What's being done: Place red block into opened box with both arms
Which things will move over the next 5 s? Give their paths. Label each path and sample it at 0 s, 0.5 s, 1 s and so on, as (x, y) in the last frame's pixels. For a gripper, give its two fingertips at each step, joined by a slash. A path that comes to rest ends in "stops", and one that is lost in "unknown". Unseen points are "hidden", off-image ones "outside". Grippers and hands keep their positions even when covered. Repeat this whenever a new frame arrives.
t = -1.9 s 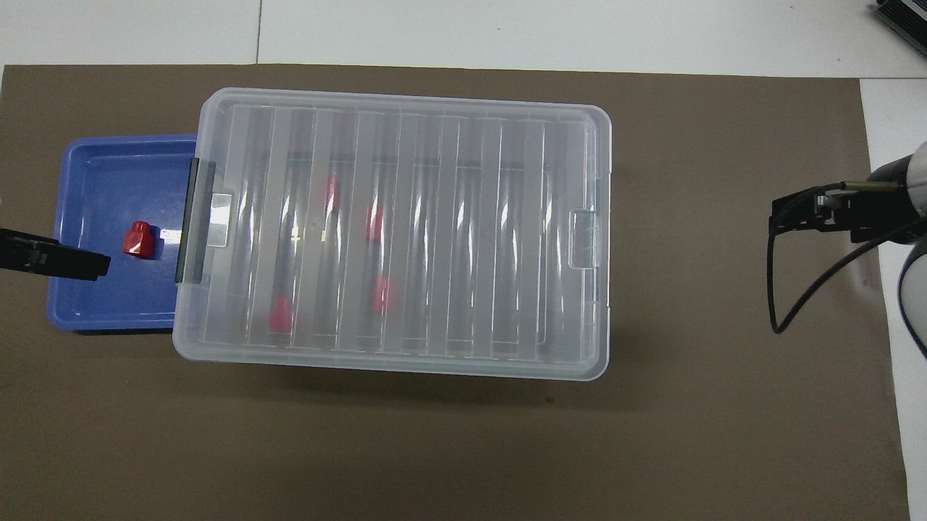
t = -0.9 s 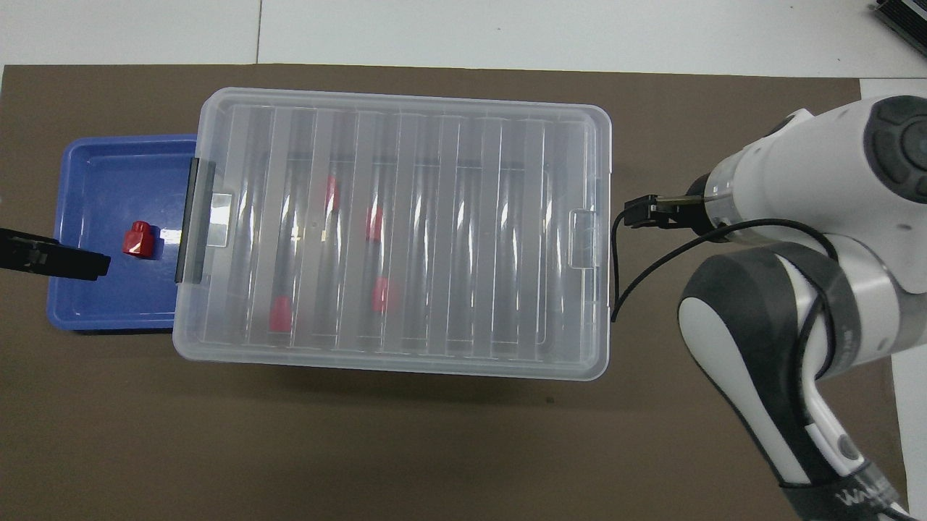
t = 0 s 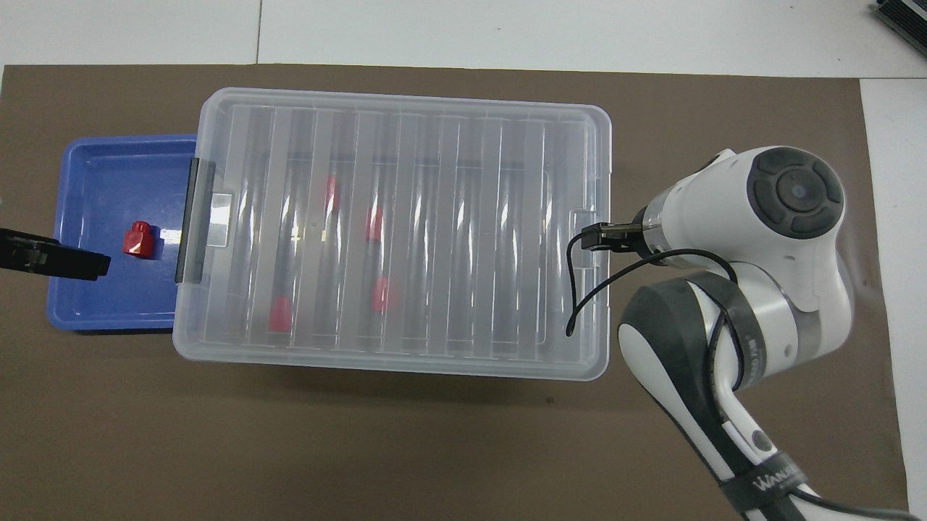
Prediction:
clear ribbed plastic lid: (397, 233) (397, 233) (467, 236) (505, 239) (549, 241) (559, 242) stops
robot's left gripper: (98, 263)/(20, 246) (98, 263)/(20, 246) (98, 263)/(20, 246) (89, 266)/(11, 251) (62, 239)/outside (114, 239)/(53, 244) (137, 259)/(79, 260) (158, 251)/(104, 249) (163, 234)/(110, 229) (156, 233)/(117, 227) (148, 233)/(129, 230)
robot's right gripper: (658, 245)/(597, 243) (650, 254)/(591, 250) (727, 250)/(667, 253) (770, 249)/(712, 260) (810, 248)/(753, 263) (821, 235)/(762, 249) (832, 218)/(760, 210) (860, 237)/(782, 227) stops

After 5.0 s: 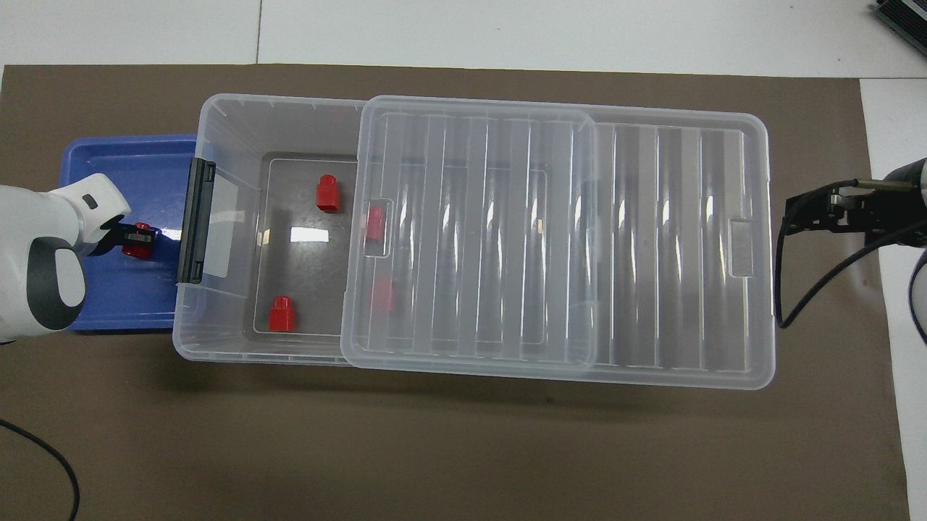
red block: (139, 240) (95, 232) (161, 218) (252, 209) (281, 225) (298, 241) (309, 242) stops
robot's left gripper: (148, 233)/(129, 231) (111, 224)/(91, 222) (154, 202)/(133, 208) (276, 193)/(254, 200) (289, 213)/(269, 218) (303, 228)/(284, 232) (315, 230)/(298, 233) (319, 226)/(284, 233) (303, 211)/(266, 218) (255, 206)/(211, 215) (98, 218)/(18, 225)
robot's right gripper: (866, 238)/(788, 226) (866, 238)/(788, 226) (866, 238)/(788, 226) (866, 245)/(787, 233) (866, 245)/(787, 233) (866, 245)/(787, 233) (860, 251)/(782, 240) stops

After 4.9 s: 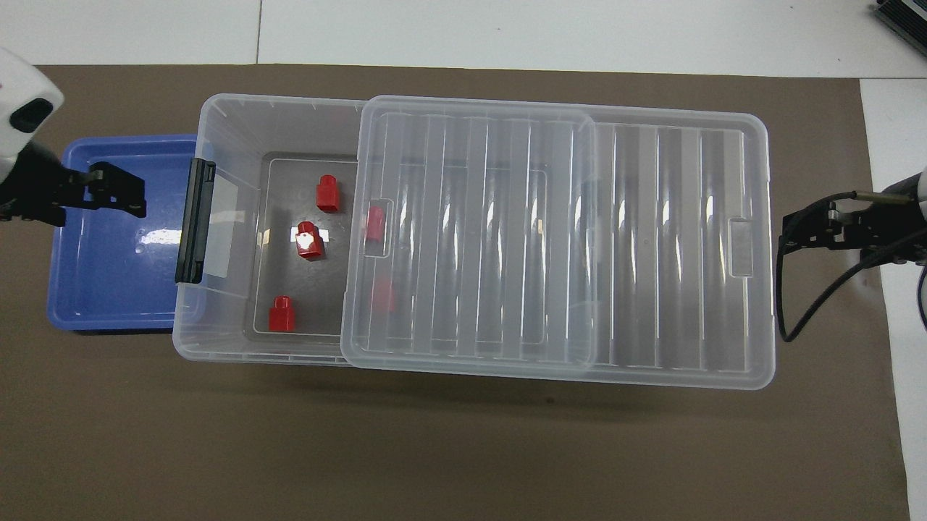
clear ribbed plastic lid: (559, 242) (559, 242) (559, 242) (559, 242) (559, 242) (545, 240) (467, 237) (433, 235) (399, 233) (389, 232) (388, 232)
robot's left gripper: (140, 206)/(68, 215) (44, 248)/outside (34, 259)/outside (50, 263)/outside (50, 268)/outside (47, 275)/outside (40, 276)/outside (40, 275)/outside (45, 268)/outside stops
robot's right gripper: (861, 258)/(784, 245) (879, 260)/(802, 245) (858, 223)/(820, 214) (818, 222)/(817, 222) (794, 230)/(793, 230) (748, 227)/(747, 227) (681, 233)/(680, 233) (636, 244)/(635, 244) (613, 250)/(613, 250) (632, 240)/(632, 240) (734, 241)/(692, 235)

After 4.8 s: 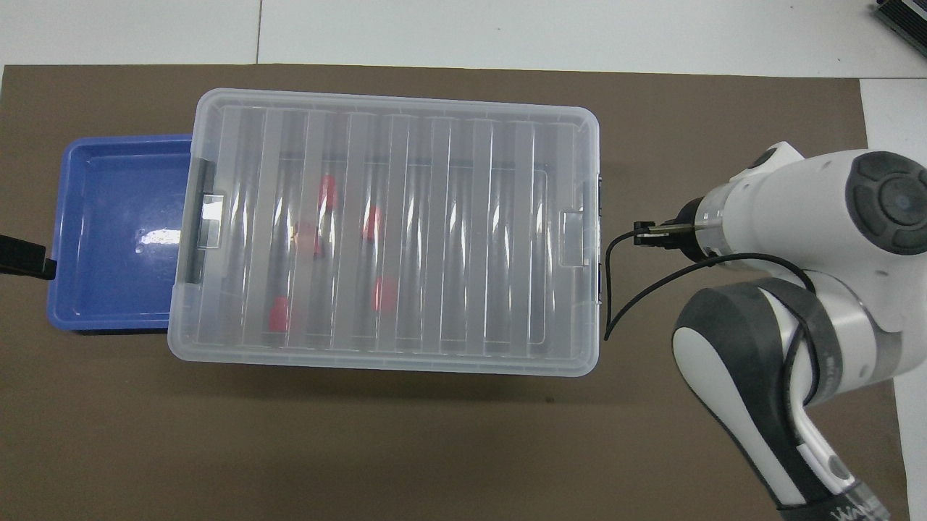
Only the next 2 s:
robot's right gripper: (689, 237)/(668, 235) (816, 228)/(747, 212) (873, 218)/(796, 198) (868, 229)/(790, 211) (865, 231)/(786, 219)

